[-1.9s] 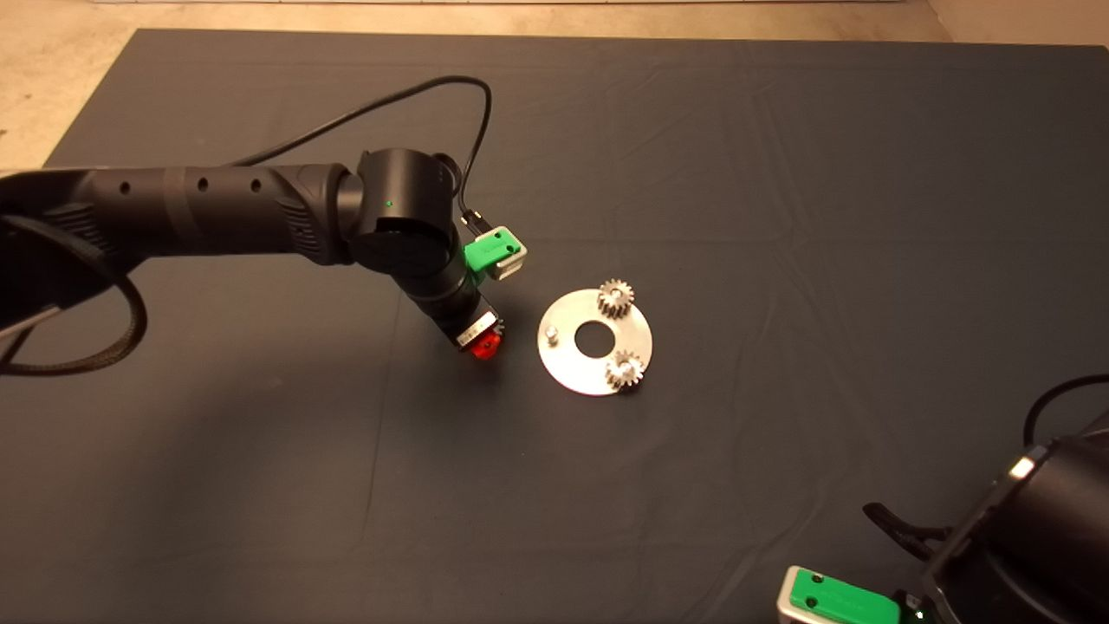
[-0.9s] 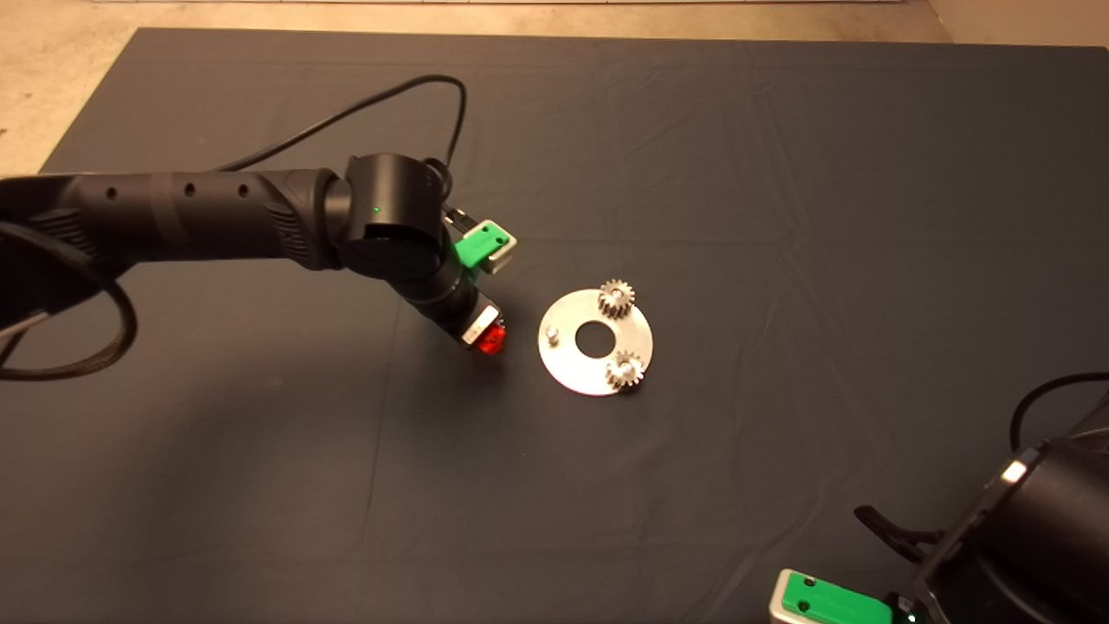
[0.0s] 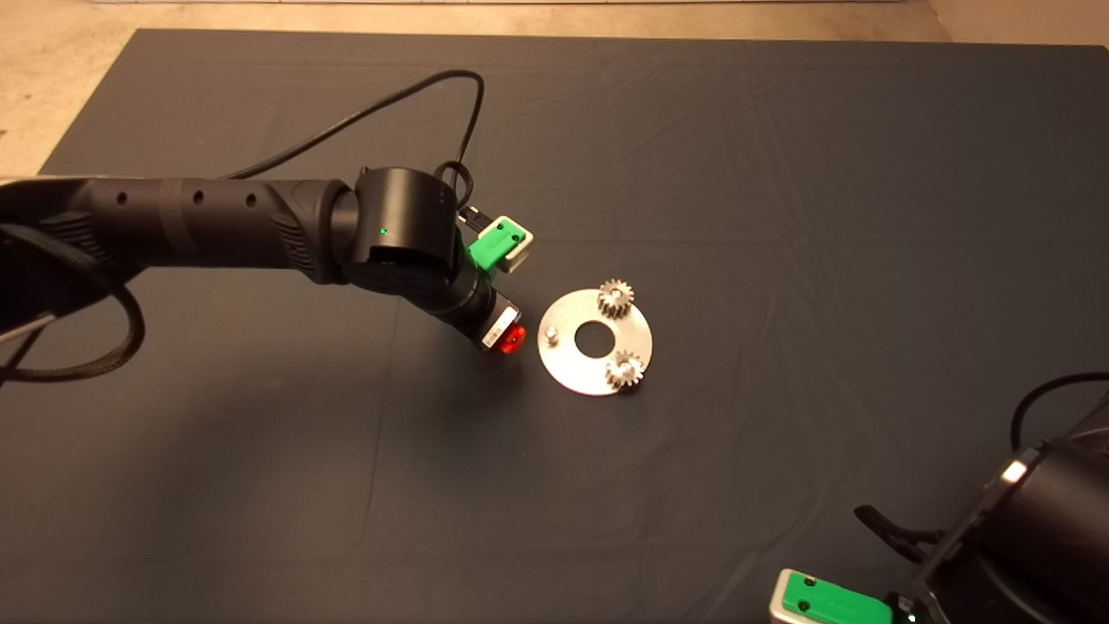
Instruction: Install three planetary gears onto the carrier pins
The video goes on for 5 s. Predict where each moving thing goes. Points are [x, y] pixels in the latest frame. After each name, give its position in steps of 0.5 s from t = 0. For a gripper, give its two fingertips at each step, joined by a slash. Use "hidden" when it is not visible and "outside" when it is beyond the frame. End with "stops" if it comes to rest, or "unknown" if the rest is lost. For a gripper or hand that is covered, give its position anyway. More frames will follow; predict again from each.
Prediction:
robot's left gripper: [454, 298]/[516, 340] [455, 295]/[518, 335] [456, 313]/[517, 353] [457, 311]/[520, 349] [461, 323]/[523, 361] [468, 325]/[524, 360] [473, 332]/[522, 362] [478, 327]/[521, 353] [481, 327]/[518, 349] [486, 333]/[518, 351] [490, 337]/[516, 351]

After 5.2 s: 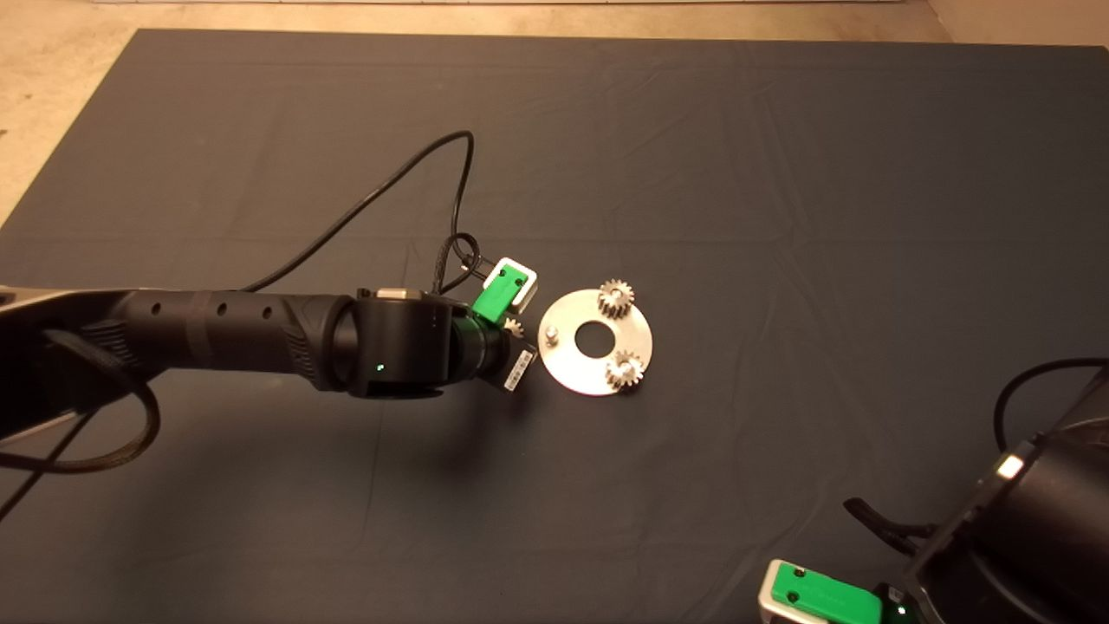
small silver planetary gear: [506, 328] [508, 328] [508, 328] [508, 328] [510, 328] [511, 329] [510, 339] [510, 348] [513, 352] [517, 301] [522, 295]
robot's left gripper: [493, 339]/[518, 352] [494, 333]/[519, 346] [495, 329]/[520, 341] [497, 330]/[522, 343] [498, 331]/[522, 343] [500, 332]/[522, 343] [503, 333]/[523, 342] [504, 353]/[520, 361] [505, 355]/[521, 364] [503, 303]/[519, 313] [510, 298]/[525, 307]

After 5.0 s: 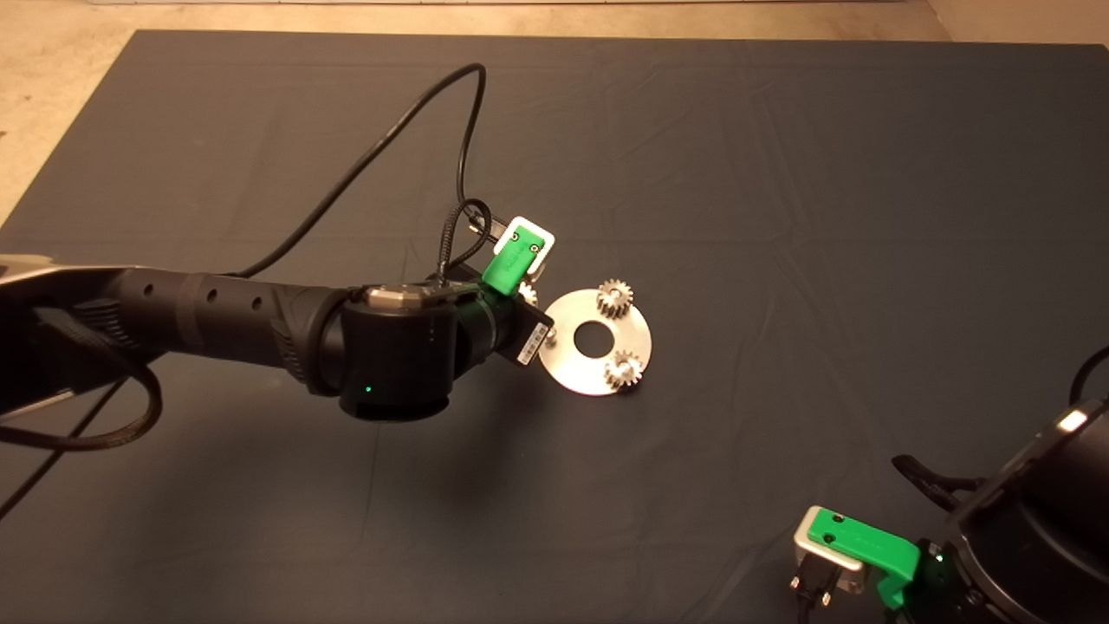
small silver planetary gear: [522, 295] [539, 303] [554, 302] [565, 299] [563, 305] [558, 320] [556, 335] [562, 333] [564, 317] [566, 283] [565, 279]
robot's left gripper: [510, 298]/[525, 307] [532, 306]/[547, 315] [550, 305]/[565, 314] [561, 303]/[576, 311] [555, 309]/[570, 317] [546, 323]/[560, 332] [551, 342]/[566, 351] [556, 338]/[571, 347] [555, 335]/[569, 344] [559, 277]/[574, 287] [557, 284]/[572, 294]
robot's right gripper: outside outside/[897, 622] outside/[898, 622] outside/[899, 614] outside/[902, 613] outside/[902, 610] outside/[905, 605] stops

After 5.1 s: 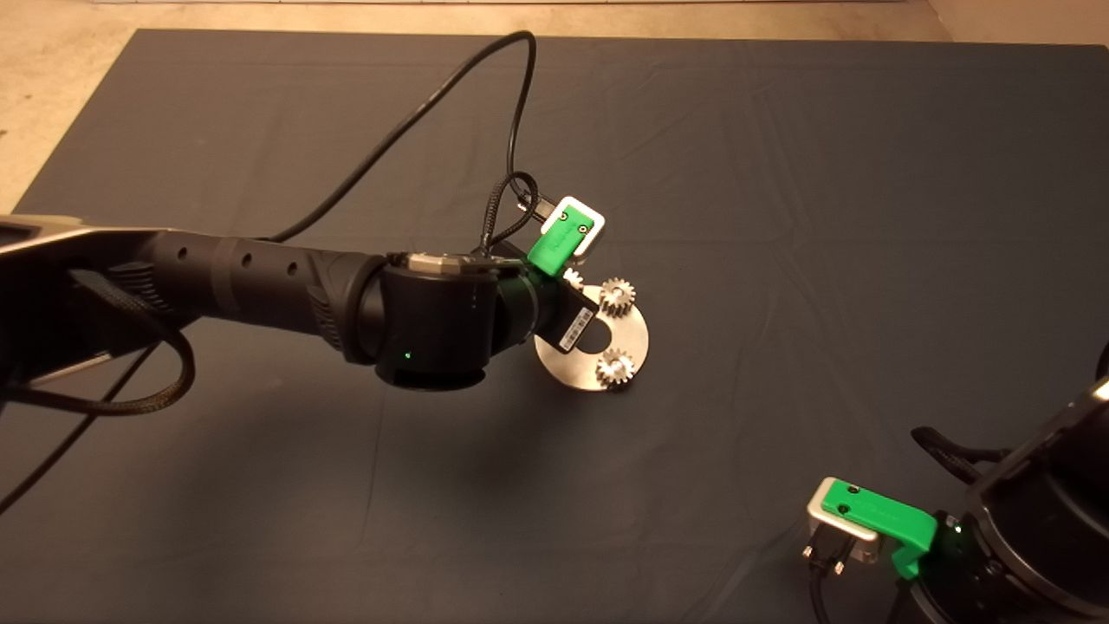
small silver planetary gear: [565, 279] [561, 304] [560, 312] stops
robot's left gripper: [557, 284]/[572, 294] [555, 305]/[569, 315] [552, 313]/[566, 322] [547, 307]/[561, 316] [548, 311]/[562, 320] [547, 310]/[561, 319] [535, 309]/[548, 318] [536, 309]/[550, 318] [548, 316]/[562, 325] stops

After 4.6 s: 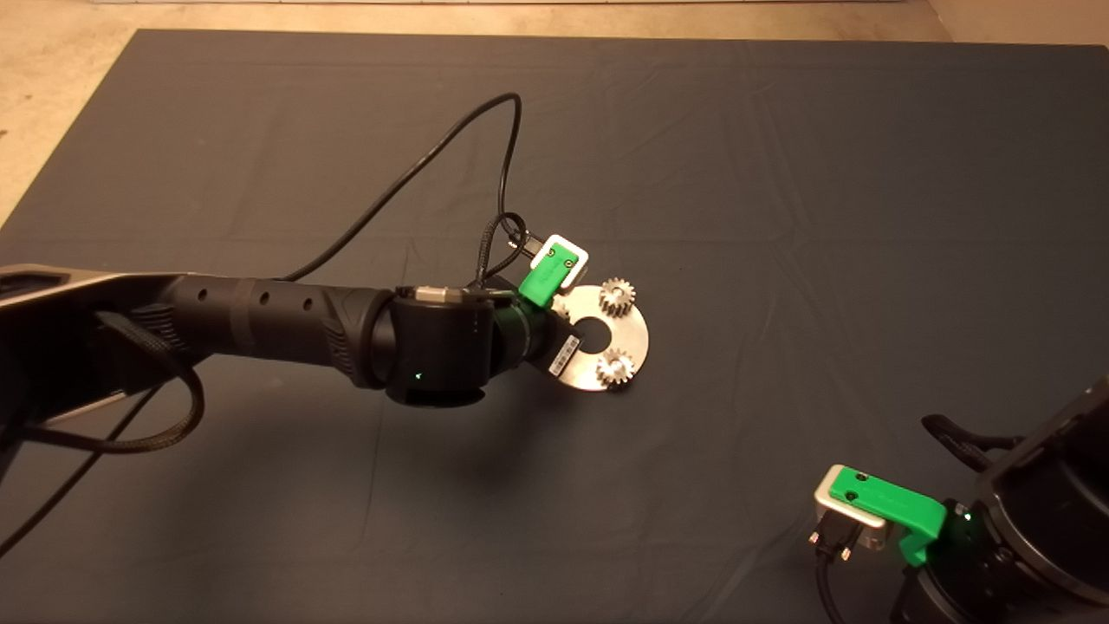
robot's left gripper: [546, 316]/[560, 324] [547, 316]/[561, 324] [546, 313]/[560, 322] [544, 313]/[557, 321] [541, 314]/[554, 322] [543, 320]/[556, 329] [542, 320]/[556, 329] [540, 319]/[558, 330] [540, 319]/[564, 335] [541, 330]/[570, 350] [519, 376]/[550, 409]

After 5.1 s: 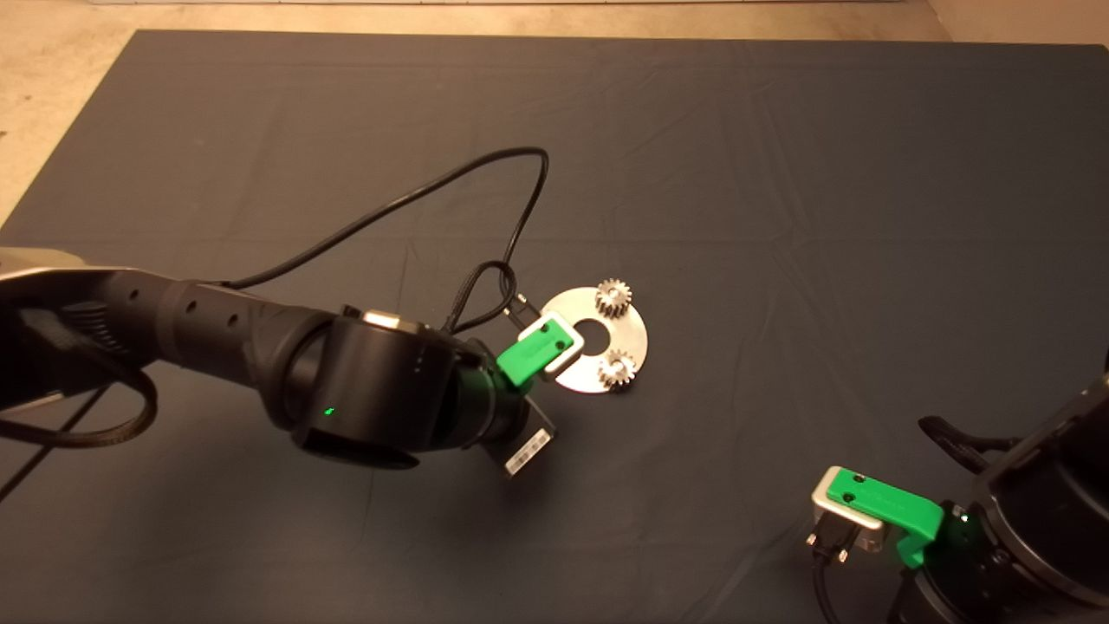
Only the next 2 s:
robot's left gripper: [512, 390]/[543, 424] [446, 519]/[479, 557] [347, 584]/[386, 617] [335, 618]/outside outside
robot's right gripper: outside/[915, 592] outside/[884, 618] outside/[850, 586] outside/[914, 582] [859, 618]/[931, 577]

